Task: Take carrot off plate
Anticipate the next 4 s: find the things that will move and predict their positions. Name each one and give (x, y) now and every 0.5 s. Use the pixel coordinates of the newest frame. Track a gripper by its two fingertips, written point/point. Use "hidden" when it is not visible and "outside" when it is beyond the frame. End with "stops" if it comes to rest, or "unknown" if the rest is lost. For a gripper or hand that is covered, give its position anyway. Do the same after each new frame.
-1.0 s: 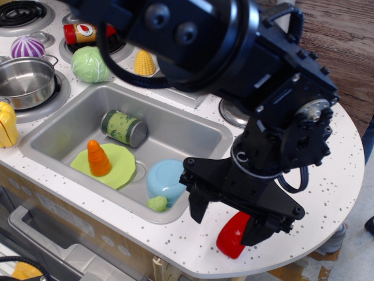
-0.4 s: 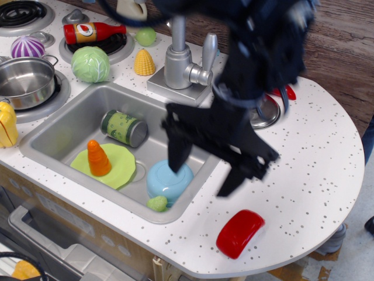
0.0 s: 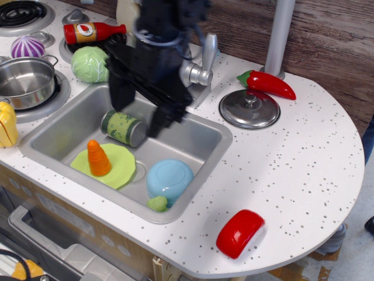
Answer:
orange toy carrot: (99, 159) (99, 159) (99, 159) (99, 159) (100, 163) (118, 175) (130, 187) (133, 189) (133, 190)
black robot gripper: (119, 110)/(153, 137) (84, 120)/(108, 142) (75, 138)/(96, 156) (79, 148)/(96, 163) (85, 159)/(97, 170) (102, 172)/(116, 183) (114, 184)/(130, 196) (110, 183)/(135, 198) (109, 183)/(136, 198)

